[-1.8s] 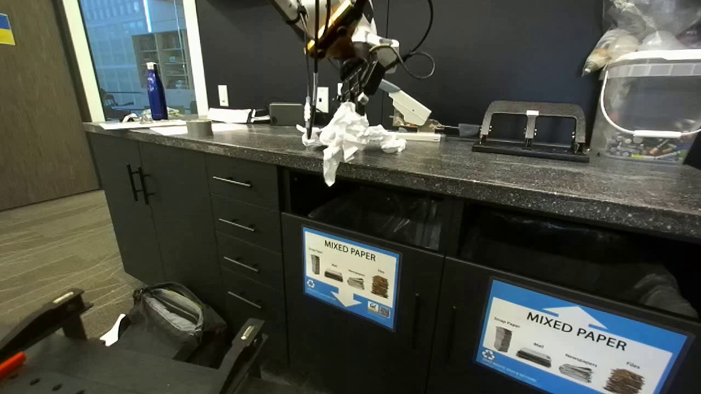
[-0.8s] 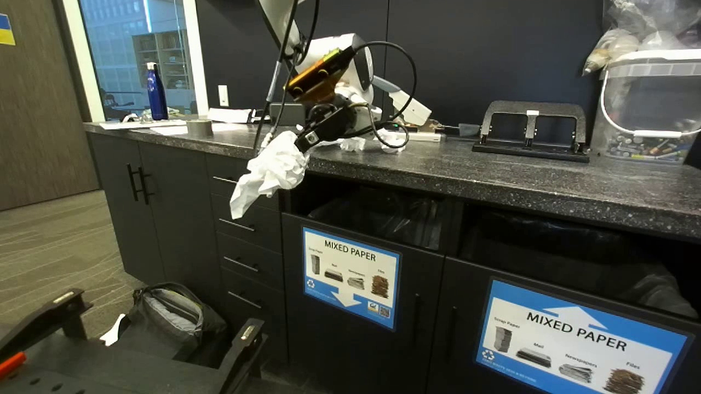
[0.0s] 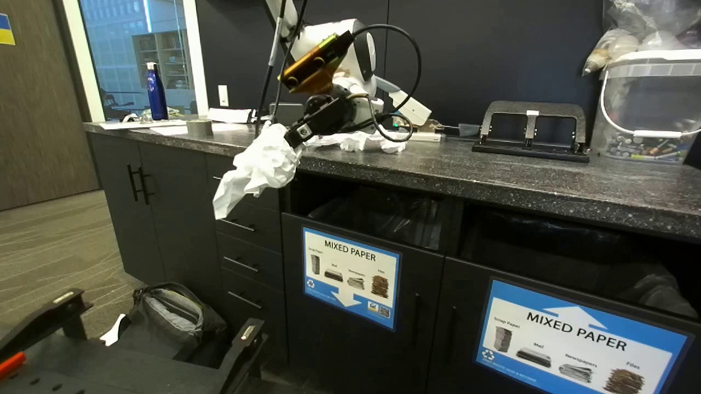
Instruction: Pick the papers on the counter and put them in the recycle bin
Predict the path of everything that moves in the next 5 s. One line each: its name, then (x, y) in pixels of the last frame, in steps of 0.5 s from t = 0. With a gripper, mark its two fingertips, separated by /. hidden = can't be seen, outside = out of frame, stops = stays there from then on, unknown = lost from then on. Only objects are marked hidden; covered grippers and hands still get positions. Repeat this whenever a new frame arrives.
large crumpled white paper: (259, 167) (245, 158) (254, 174) (304, 239) (305, 235) (307, 230) (311, 225) (317, 220) (324, 214) (339, 210) (356, 216)
gripper: (292, 143)/(286, 147) (281, 128)/(274, 133) (288, 141)/(282, 147) (324, 219)/(320, 221) (338, 239)/(334, 239) (330, 235)/(326, 234) (323, 209)/(318, 209) (330, 181)/(324, 181) (338, 196)/(332, 196) (357, 203)/(352, 202) (369, 215)/(364, 214)

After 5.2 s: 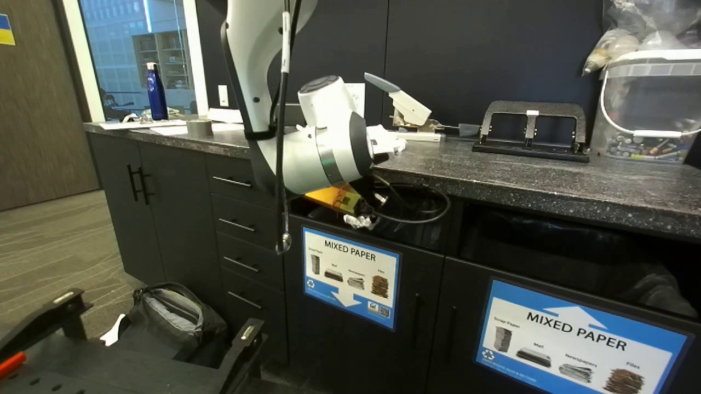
large crumpled white paper: (360, 221) (379, 228) hidden hidden hidden hidden hidden hidden hidden hidden hidden
long crumpled white paper: (372, 140) (372, 140) (372, 140) (372, 140) (372, 140) (372, 140) (372, 140) (378, 141) (374, 144) (356, 150) (347, 156)
gripper: (372, 219)/(367, 218) (381, 222)/(366, 215) (379, 222)/(353, 211) (361, 169)/(331, 165) (357, 99)/(328, 94) (374, 120)/(355, 112) (379, 140)/(366, 133) (382, 146)/(377, 145) (379, 151)/(374, 151) (363, 158)/(357, 158) (356, 161)/(349, 161)

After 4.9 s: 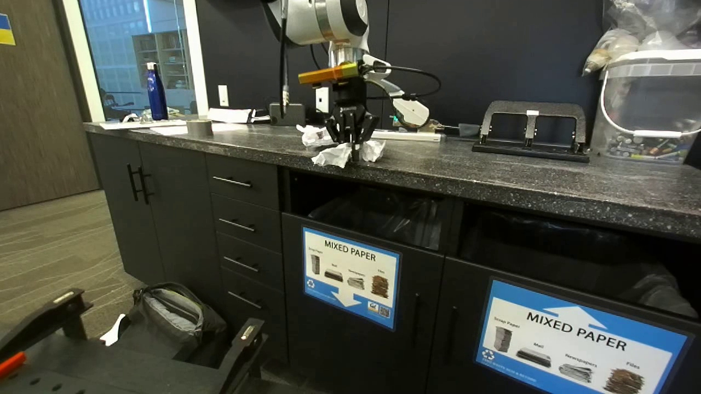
long crumpled white paper: (348, 154) (336, 170) (329, 204) (339, 226) (344, 228) (349, 229) (359, 230) (358, 227) (364, 224) (372, 227) hidden
gripper: (357, 161)/(350, 161) (347, 171)/(340, 171) (329, 218)/(322, 217) (345, 244)/(337, 244) (357, 231)/(350, 232) (354, 220)/(347, 221) (366, 226)/(360, 226) (366, 220)/(360, 219) (373, 225)/(362, 223) (377, 227)/(352, 218) (368, 223)/(341, 214)

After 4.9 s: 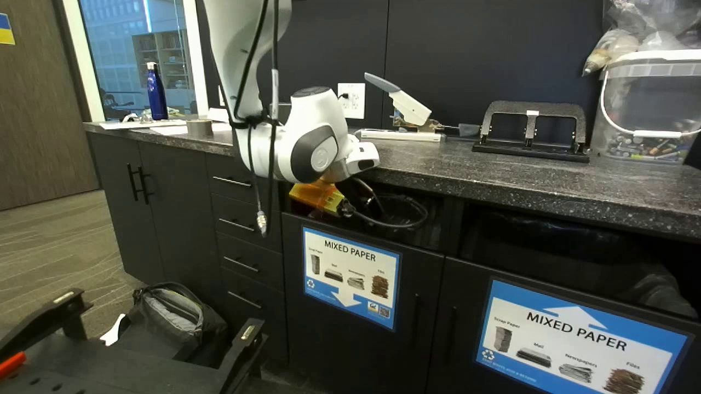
small crumpled white paper: (324, 136) (324, 136) (324, 136) (324, 136) (324, 136) (323, 134) (323, 133) (325, 128) (326, 129) (320, 133) (314, 148)
gripper: (370, 228)/(343, 218) (347, 182)/(318, 181) (330, 120)/(299, 120) (338, 135)/(308, 132) (335, 156)/(311, 154) (328, 156)/(320, 156) (329, 155)/(323, 155) (330, 143)/(325, 143) (329, 143)/(324, 143) (315, 148)/(309, 149) (292, 147)/(288, 148)

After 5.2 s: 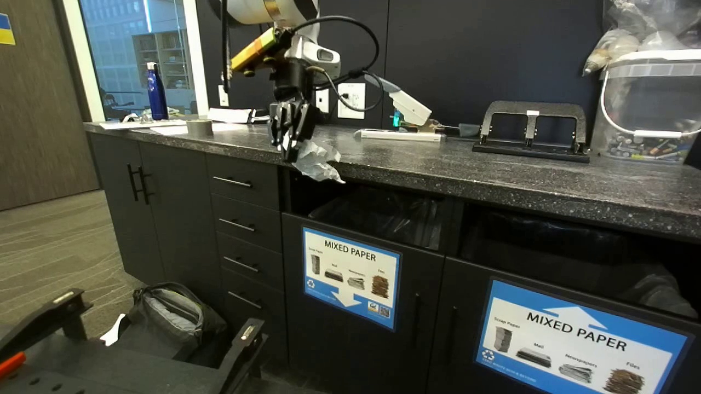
small crumpled white paper: (311, 153) (327, 197) (341, 218) (350, 212) (359, 206) (367, 208) (377, 228) hidden hidden hidden hidden
gripper: (294, 161)/(290, 162) (313, 212)/(308, 211) (342, 243)/(336, 242) (353, 241)/(347, 240) (353, 231)/(348, 229) (358, 219)/(354, 217) (364, 222)/(349, 216) (371, 225)/(343, 217) (351, 200)/(319, 197) (353, 146)/(313, 155) (339, 94)/(293, 110)

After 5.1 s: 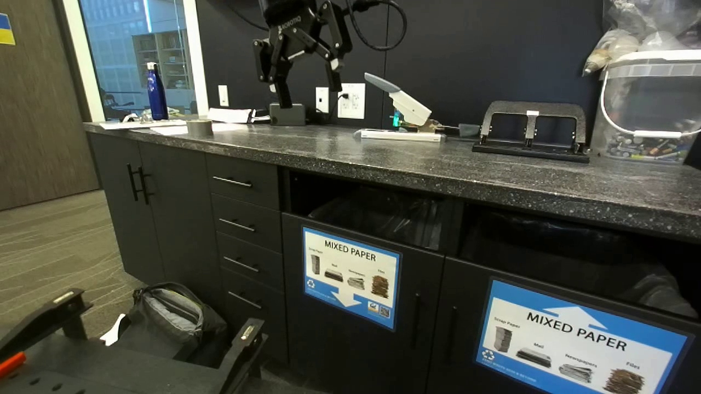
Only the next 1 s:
gripper: (338, 91)/(292, 107) (359, 70)/(305, 81) (380, 38)/(319, 41)

